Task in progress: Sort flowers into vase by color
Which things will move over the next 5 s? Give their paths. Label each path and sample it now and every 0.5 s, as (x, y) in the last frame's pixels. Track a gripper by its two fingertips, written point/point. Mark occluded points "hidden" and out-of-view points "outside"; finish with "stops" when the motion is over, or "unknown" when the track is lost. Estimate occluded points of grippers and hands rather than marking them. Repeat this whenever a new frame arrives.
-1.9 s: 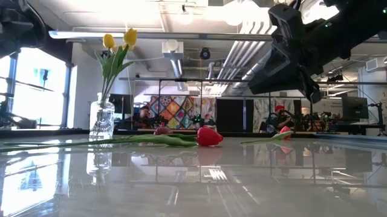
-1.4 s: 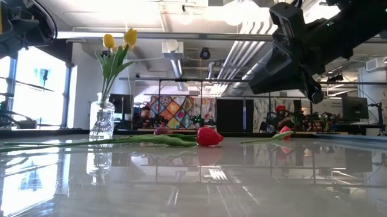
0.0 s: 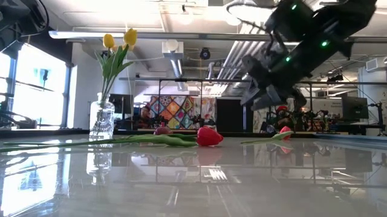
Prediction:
red tulip with pale leaves: (274, 137) (274, 137) (274, 137) (274, 136) (271, 131) (242, 112) (205, 84) (181, 38) (162, 23) (152, 20) (146, 18)
robot's right gripper: (242, 104)/(251, 109) (265, 132)/(278, 137) (267, 139)/(278, 143) (271, 145)/(279, 146) (279, 138)/(280, 138) (246, 118)/(246, 118) (200, 83)/(200, 83) (177, 39)/(177, 39) outside outside outside

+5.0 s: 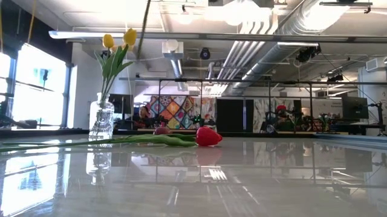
red tulip with pale leaves: (146, 18) (142, 18) (140, 18) (116, 5) hidden hidden (103, 1) (87, 3) (70, 9) (59, 18) (57, 30)
robot's right gripper: outside outside outside outside outside outside outside outside outside (165, 2)/(172, 11) (169, 12)/(176, 20)

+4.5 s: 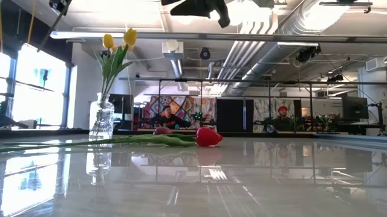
red tulip with pale leaves: (59, 18) (57, 30) (45, 34) hidden hidden hidden hidden hidden hidden hidden hidden
robot's right gripper: (165, 2)/(172, 11) (169, 12)/(176, 20) (196, 34)/(204, 40) (199, 32)/(207, 38) (199, 32)/(207, 38) (199, 33)/(207, 39) (194, 35)/(203, 43) (167, 77)/(179, 85) (158, 111)/(167, 114) (184, 138)/(187, 137) (188, 144)/(191, 142)

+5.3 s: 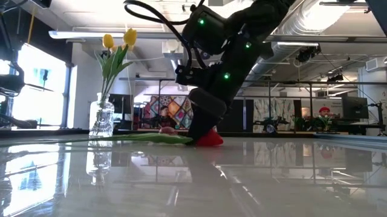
red tulip with dark leaves: (152, 140) (157, 140) (162, 140) (175, 136) (188, 80) (199, 38) (189, 41) (159, 17) (159, 19) (126, 13) (93, 7)
robot's right gripper: (190, 145)/(191, 144) (191, 145)/(191, 145) (193, 147)/(193, 147) (209, 136)/(209, 136) (247, 59)/(247, 59) (239, 27)/(239, 27) (239, 5)/(239, 6) outside outside outside outside

